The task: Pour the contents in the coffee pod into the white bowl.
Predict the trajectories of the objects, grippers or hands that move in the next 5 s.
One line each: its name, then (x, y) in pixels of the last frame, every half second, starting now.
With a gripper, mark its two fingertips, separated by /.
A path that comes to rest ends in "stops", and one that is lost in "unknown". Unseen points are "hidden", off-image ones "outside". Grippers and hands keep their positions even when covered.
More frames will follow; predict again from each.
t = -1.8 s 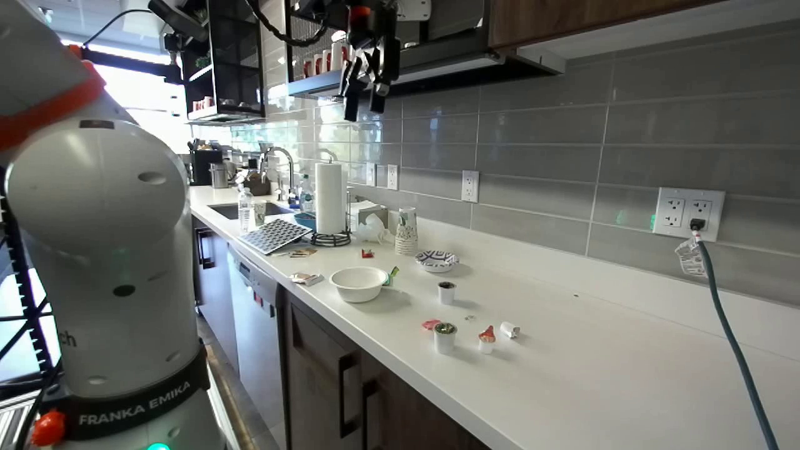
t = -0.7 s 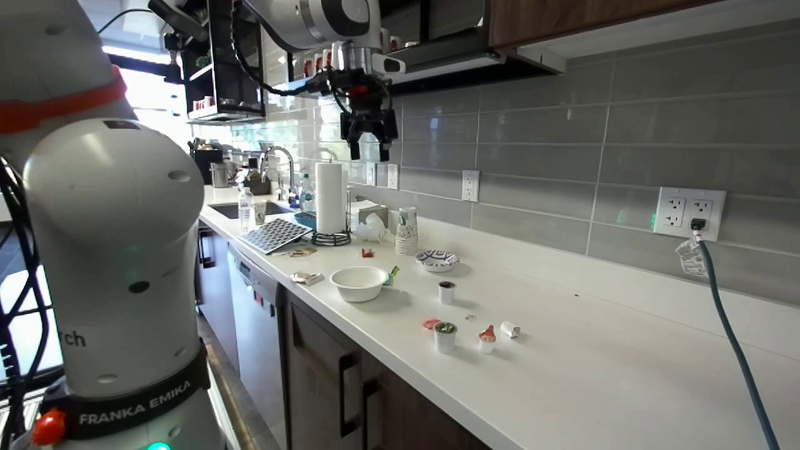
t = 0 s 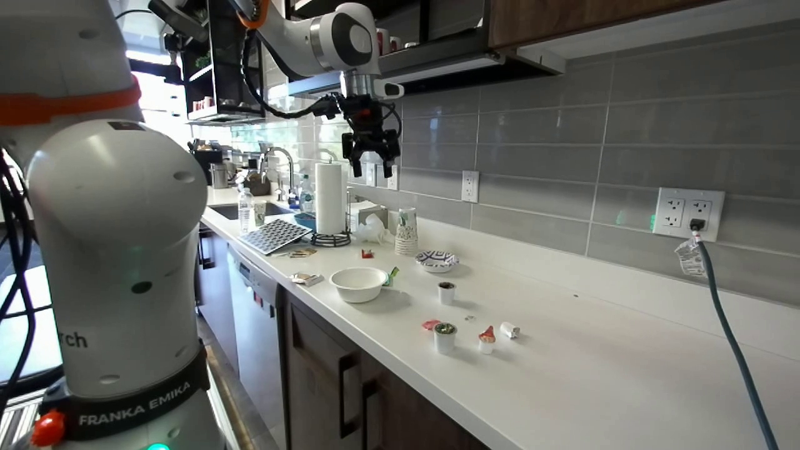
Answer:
gripper: (389, 177)/(361, 177) (396, 197)/(367, 197) (415, 218)/(386, 218) (417, 220)/(388, 220) (418, 227)/(389, 226) (430, 239)/(400, 241) (441, 250)/(410, 255) (449, 261)/(419, 268) (455, 268)/(425, 275) (459, 276)/(429, 282) (461, 282)/(431, 287)

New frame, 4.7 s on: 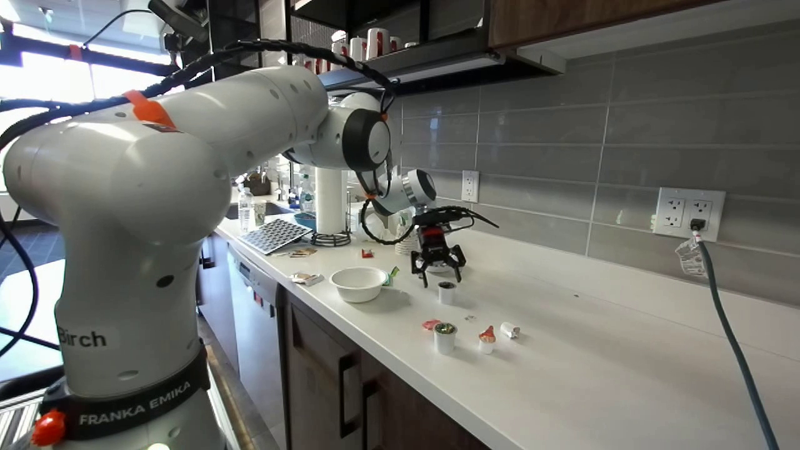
open white coffee pod: (446, 292) (446, 292) (446, 292) (448, 292) (450, 292) (452, 292) (453, 292) (453, 280) (443, 258) (417, 245) (396, 243)
gripper: (460, 280)/(430, 285) (463, 283)/(433, 288) (464, 285)/(435, 290) (462, 289)/(440, 293) (460, 292)/(443, 295) (460, 293)/(447, 295) (460, 293)/(450, 295) (462, 285)/(451, 287) (452, 259)/(440, 261) (423, 248)/(412, 247) (402, 246)/(392, 244)

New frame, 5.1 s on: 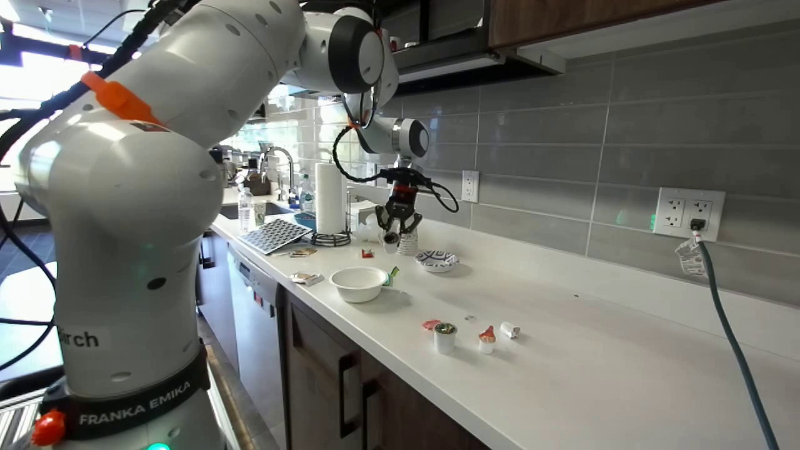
open white coffee pod: (391, 243) (384, 247) (377, 255) (373, 261) (376, 260) (377, 258) (376, 255) (374, 253) (369, 248) stops
gripper: (399, 246)/(388, 244) (391, 250)/(381, 248) (382, 266)/(372, 264) (381, 265)/(371, 263) (385, 261)/(374, 260) (384, 260)/(374, 259) (388, 259)/(377, 257) (382, 255)/(371, 254) (375, 248)/(365, 247) (373, 245)/(362, 244) (377, 241)/(367, 240)

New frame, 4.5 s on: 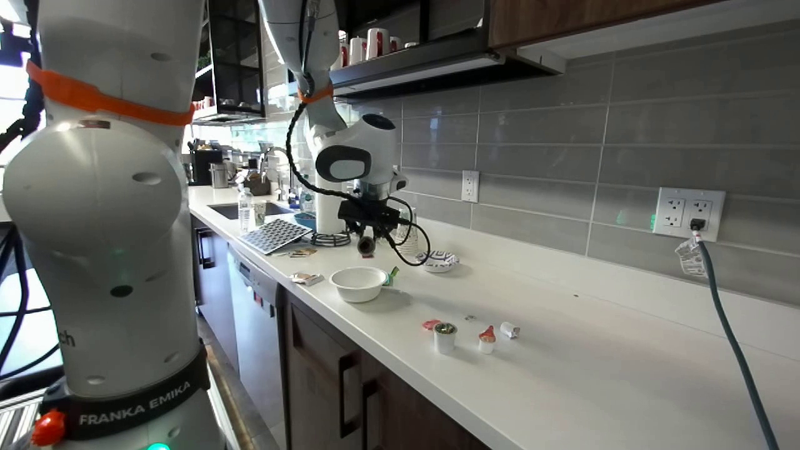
gripper: (373, 245)/(362, 243) (378, 241)/(367, 240) (373, 239)/(362, 238) (369, 235)/(358, 233) (372, 235)/(362, 234) (371, 237)/(361, 236) (375, 243)/(364, 243) (377, 253)/(366, 254) (377, 258)/(366, 259) (374, 234)/(363, 234) (377, 226)/(366, 225)

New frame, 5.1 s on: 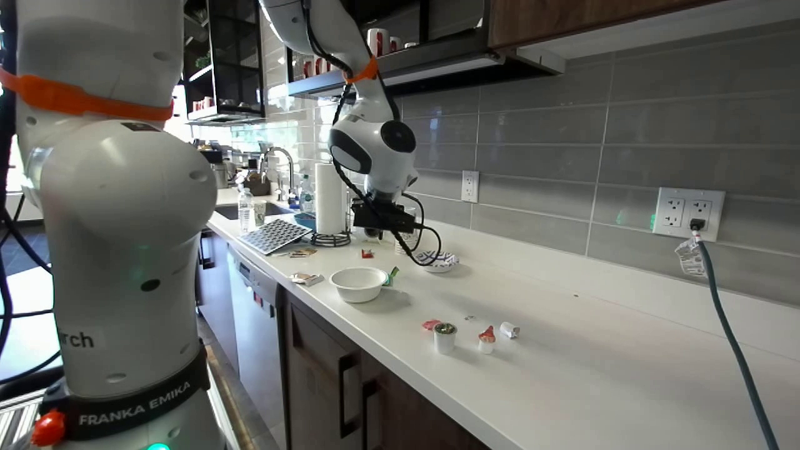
gripper: (377, 225)/(367, 224) (375, 221)/(365, 221) (368, 215)/(358, 214) (367, 210)/(356, 209) (370, 218)/(359, 217) (368, 213)/(358, 212) (369, 204)/(358, 203) (371, 201)/(360, 199) (373, 220)/(363, 219) (375, 225)/(364, 226) (385, 232)/(374, 234)

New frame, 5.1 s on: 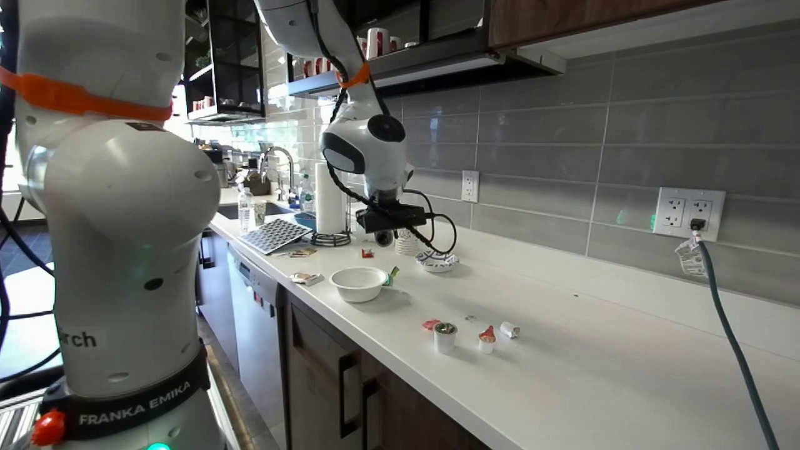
open white coffee pod: (384, 236) (399, 249) (415, 261) (429, 259) (435, 254) (437, 260) (442, 270) (442, 281) (443, 292) (444, 302) (446, 311)
gripper: (386, 233)/(376, 235) (398, 248)/(388, 251) (418, 259)/(407, 263) (433, 258)/(422, 262) (438, 251)/(428, 256) (443, 259)/(433, 265) (448, 272)/(437, 277) (451, 281)/(439, 286) (452, 293)/(440, 298) (453, 303)/(441, 308) (456, 312)/(443, 317)

